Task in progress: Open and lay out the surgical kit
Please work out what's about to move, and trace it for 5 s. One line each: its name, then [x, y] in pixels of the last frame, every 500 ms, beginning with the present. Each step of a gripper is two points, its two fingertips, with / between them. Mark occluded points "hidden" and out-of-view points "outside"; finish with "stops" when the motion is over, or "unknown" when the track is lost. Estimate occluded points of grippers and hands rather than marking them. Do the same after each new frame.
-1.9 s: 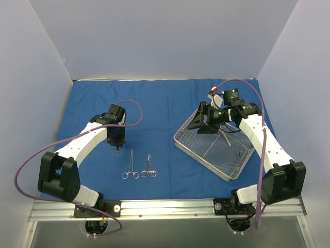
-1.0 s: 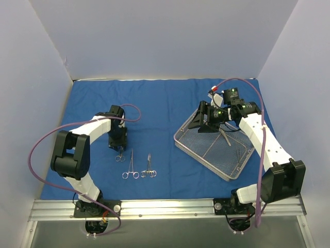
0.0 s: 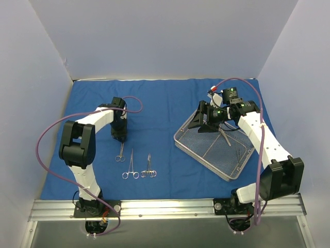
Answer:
small steel scissors: [121, 152] [121, 152] [118, 155] [118, 164] [117, 166] stops
steel tweezers: [225, 136] [225, 136] [225, 136] [225, 136] [225, 136] [225, 136] [225, 136] [225, 136] [224, 136] [224, 136] [217, 130]
left gripper: [122, 142]/[123, 142] [121, 142]/[122, 142] [118, 143]/[119, 143] [118, 153]/[120, 153] [118, 156]/[119, 156] [116, 156]/[120, 156] [113, 151]/[123, 151] [140, 133]/[140, 132] [149, 125]/[146, 123] [148, 124]/[145, 122] [148, 118]/[142, 119]
right gripper: [188, 128]/[197, 132] [188, 128]/[197, 132] [188, 128]/[197, 132] [187, 129]/[197, 133] [189, 128]/[199, 132] [189, 128]/[199, 132] [193, 128]/[204, 131] [209, 129]/[222, 132] [217, 132]/[227, 134] [220, 135]/[225, 135] [216, 130]/[218, 130]

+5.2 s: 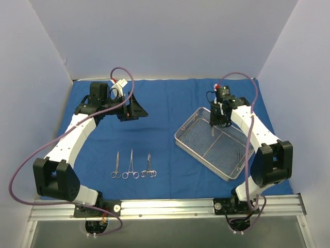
steel tweezers: [212, 125] [185, 120] [172, 123] [169, 124] [168, 124] [166, 125] [154, 130] [127, 143] [109, 153] [108, 159] [107, 161]
left gripper: [148, 115]/[139, 118] [156, 103]/[148, 110] [166, 104]/[157, 111] [168, 106]/[160, 112] [166, 109]/[161, 113] [165, 111]/[162, 113] [154, 118]/[154, 118] [129, 132]/[130, 132] [112, 143]/[114, 142] [111, 148]/[112, 147] [110, 151]/[111, 150]
right gripper: [211, 125]/[213, 126] [182, 121]/[185, 122] [169, 123]/[171, 124] [166, 123]/[168, 124] [165, 122]/[168, 123] [163, 121]/[169, 123] [166, 121]/[174, 123] [177, 122]/[186, 126] [183, 124]/[193, 128] [183, 127]/[193, 130] [183, 127]/[193, 130]

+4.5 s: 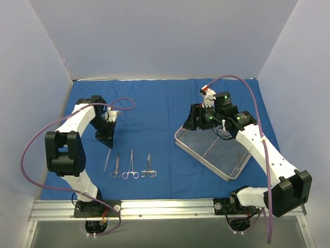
steel tweezers: [108, 159] [107, 161] [106, 163] [105, 164] stops
left gripper: [111, 148]/[112, 148] [109, 151]/[111, 150] [108, 153]/[110, 152] [107, 155]/[109, 154] [107, 156]/[109, 155] [107, 156]/[109, 156] [106, 156]/[110, 156] [105, 156]/[110, 156] [102, 157]/[111, 156] [111, 133]/[112, 132] [127, 118]/[124, 117]
right gripper: [183, 127]/[193, 130] [183, 127]/[193, 130] [183, 127]/[193, 130] [183, 127]/[193, 130] [183, 127]/[193, 130] [183, 127]/[193, 130] [183, 127]/[193, 130] [183, 127]/[193, 129] [184, 126]/[194, 129] [206, 131]/[220, 136] [225, 139]/[239, 147]

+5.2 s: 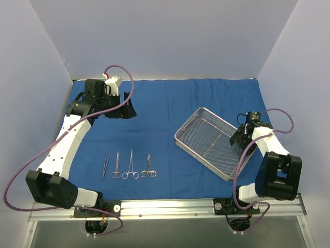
steel tweezers: [238, 154] [239, 154] [222, 149] [193, 134] [171, 125] [168, 126] [167, 128] [167, 129] [156, 128] [144, 128] [129, 131]
left gripper: [136, 115]/[133, 114] [132, 115]/[129, 114] [135, 114]/[132, 113] [147, 114]/[146, 113] [161, 117]/[160, 115] [165, 117]/[164, 115] [166, 115]/[165, 114] [163, 112]/[162, 111] [152, 112]/[152, 111] [142, 112]/[141, 111] [128, 116]/[128, 115]
right gripper: [230, 144]/[244, 152] [232, 144]/[245, 152] [223, 144]/[225, 145] [192, 129]/[194, 129] [167, 118]/[169, 119] [164, 118]/[166, 119] [162, 118]/[164, 119] [162, 120]/[164, 121] [169, 119]/[174, 121] [176, 119]/[184, 120] [182, 120]/[193, 121]

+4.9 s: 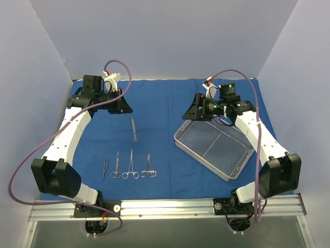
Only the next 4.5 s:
steel tweezers: [134, 127] [106, 149] [99, 159] [96, 163] stops
left gripper: [133, 112]/[131, 111] [108, 138]/[110, 138] [101, 147]/[103, 147] [98, 151]/[99, 151] [96, 153]/[98, 153] [96, 153]/[98, 153] [95, 153]/[98, 153] [93, 153]/[100, 153] [87, 141]/[101, 139] [83, 128]/[101, 123]
right gripper: [182, 118]/[192, 120] [182, 128]/[193, 129] [180, 131]/[191, 130] [179, 132]/[190, 131] [179, 133]/[189, 132] [179, 133]/[189, 132] [179, 133]/[189, 132] [179, 133]/[189, 132] [182, 130]/[195, 130] [186, 127]/[201, 129]

